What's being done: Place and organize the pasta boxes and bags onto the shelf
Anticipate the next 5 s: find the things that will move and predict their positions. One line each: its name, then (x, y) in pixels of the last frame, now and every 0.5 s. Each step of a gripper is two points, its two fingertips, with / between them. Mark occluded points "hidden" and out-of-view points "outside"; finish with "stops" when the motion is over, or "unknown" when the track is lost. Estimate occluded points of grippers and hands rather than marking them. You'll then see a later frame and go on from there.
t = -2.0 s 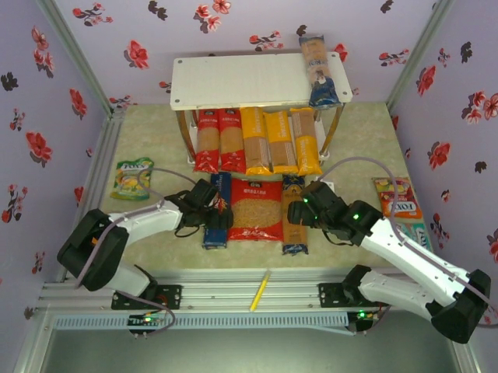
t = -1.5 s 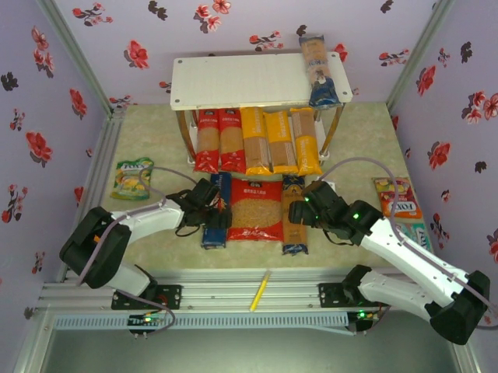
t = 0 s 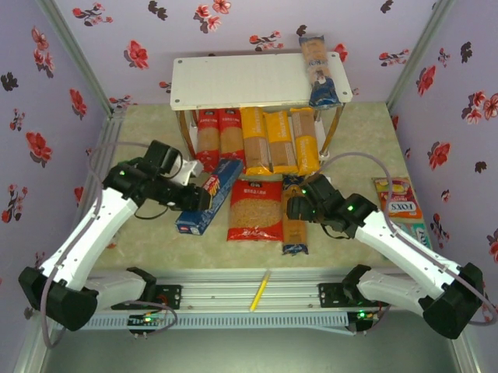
blue Barilla spaghetti box: (209, 196) (204, 141) (193, 90) (199, 66) (206, 65) (206, 64) (208, 74) stops
robot's left gripper: (201, 204)/(210, 204) (199, 173)/(205, 174) (186, 102)/(193, 102) (190, 80)/(198, 79) (201, 81)/(209, 81) (199, 80)/(208, 79) (196, 79)/(209, 78) (197, 73)/(210, 71) (195, 77)/(209, 75) (196, 79)/(210, 76) (201, 80)/(215, 77)
robot's right gripper: (294, 207)/(320, 209) (294, 204)/(319, 206) (287, 197)/(313, 198) (280, 191)/(305, 191) (278, 191)/(304, 191) (279, 191)/(305, 190) (280, 191)/(306, 191) (283, 192)/(309, 192) stops

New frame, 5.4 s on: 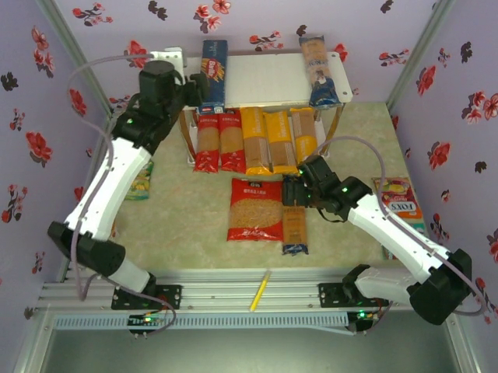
tan and blue spaghetti bag: (294, 214) (294, 214) (294, 214) (294, 214) (296, 214) (296, 210) (295, 206) (290, 120) (287, 66) stops
robot's left gripper: (183, 77)/(200, 76) (169, 148)/(186, 149) (181, 185)/(195, 184) (185, 185)/(198, 184) (185, 186)/(199, 185) (186, 184)/(199, 183) (188, 175)/(201, 174) (181, 172)/(195, 172) (175, 172)/(189, 171) (171, 174)/(186, 172) (171, 174)/(186, 172)
robot's right gripper: (288, 194)/(315, 194) (296, 217)/(322, 221) (290, 224)/(314, 228) (284, 222)/(308, 226) (288, 224)/(307, 227) (297, 227)/(304, 228) (295, 222)/(302, 221) (278, 136)/(286, 134) (285, 92)/(293, 90) (284, 81)/(291, 81) (284, 79)/(293, 80)

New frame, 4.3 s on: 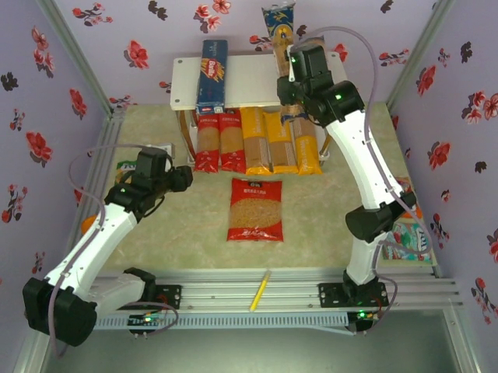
tan and blue spaghetti bag: (286, 63) (286, 63) (284, 66) (282, 70) (282, 73) (282, 74) (282, 74) (282, 74) (284, 74) (288, 73) (289, 73)
robot's right gripper: (285, 85)/(292, 84) (285, 80)/(293, 80) (279, 73)/(292, 74) (277, 74)/(291, 76) (276, 76)/(292, 80) (279, 65)/(299, 68) (266, 49)/(281, 50) (246, 76)/(259, 73) (248, 80)/(262, 77) (256, 78)/(270, 75) (258, 77)/(272, 75)

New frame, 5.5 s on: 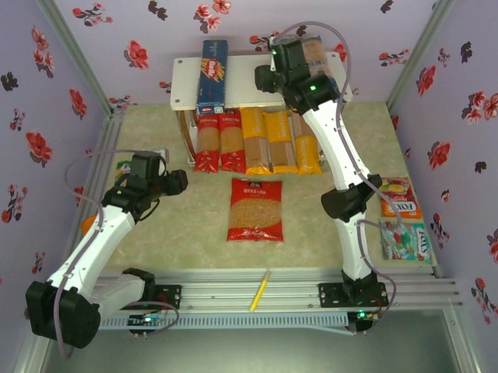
red macaroni bag: (255, 210) (255, 210) (255, 210) (255, 210) (255, 210) (255, 209) (255, 207) (256, 200) (261, 186) (266, 171) (259, 143)
robot's left gripper: (167, 179)/(182, 177) (166, 179)/(182, 177) (168, 189)/(183, 187) (190, 212)/(203, 211) (200, 215)/(213, 215) (202, 214)/(215, 214) (202, 211)/(216, 211) (199, 209)/(211, 209) (194, 204)/(206, 203) (186, 197)/(198, 195) (183, 184)/(196, 183)
robot's right gripper: (262, 75)/(278, 74) (253, 72)/(272, 71) (246, 82)/(268, 77) (260, 201)/(281, 196) (246, 217)/(273, 215) (242, 214)/(269, 213) (244, 215)/(267, 214) (254, 213)/(254, 213) (259, 216)/(260, 216) (262, 195)/(264, 195) (261, 148)/(263, 147)

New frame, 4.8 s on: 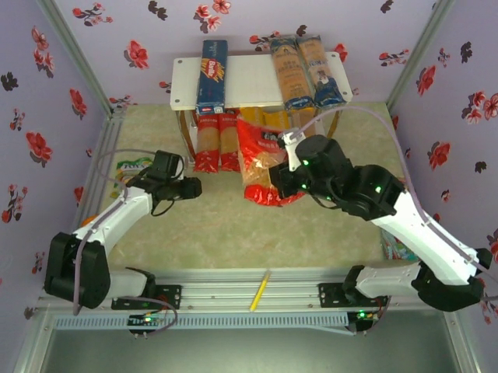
red macaroni bag: (269, 164) (243, 111) (232, 80) (239, 69) (242, 68) (252, 64) (255, 62) (254, 63) (251, 66) stops
robot's left gripper: (185, 190)/(197, 188) (181, 184)/(193, 182) (176, 184)/(189, 181) stops
robot's right gripper: (271, 170)/(273, 170) (244, 113)/(246, 112) (232, 81)/(234, 80) (235, 70)/(237, 68) (235, 66)/(237, 64) (248, 62)/(250, 60) (252, 61)/(254, 59) (252, 62)/(254, 61) (239, 68)/(265, 58) (272, 49)/(288, 45) (284, 55)/(284, 55)

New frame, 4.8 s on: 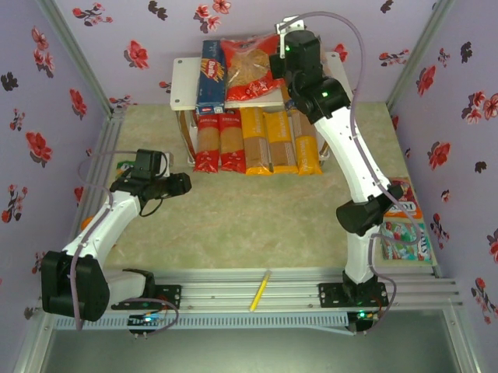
robot's left gripper: (174, 186)/(187, 183) (174, 186)/(187, 183) (176, 186)/(188, 183) (176, 186)/(189, 182) (176, 186)/(189, 182) (176, 187)/(188, 183) (176, 185)/(189, 181) (177, 180)/(189, 176) (169, 174)/(182, 170) (148, 167)/(167, 161) (141, 175)/(166, 168)
robot's right gripper: (284, 48)/(286, 48) (285, 65)/(286, 65) (286, 79)/(287, 79) (280, 79)/(293, 76) (269, 44)/(274, 43) (255, 46)/(258, 46) (256, 50)/(266, 48) (252, 44)/(276, 41) (299, 34)/(333, 32) (356, 145)/(390, 156) (363, 178)/(393, 192)

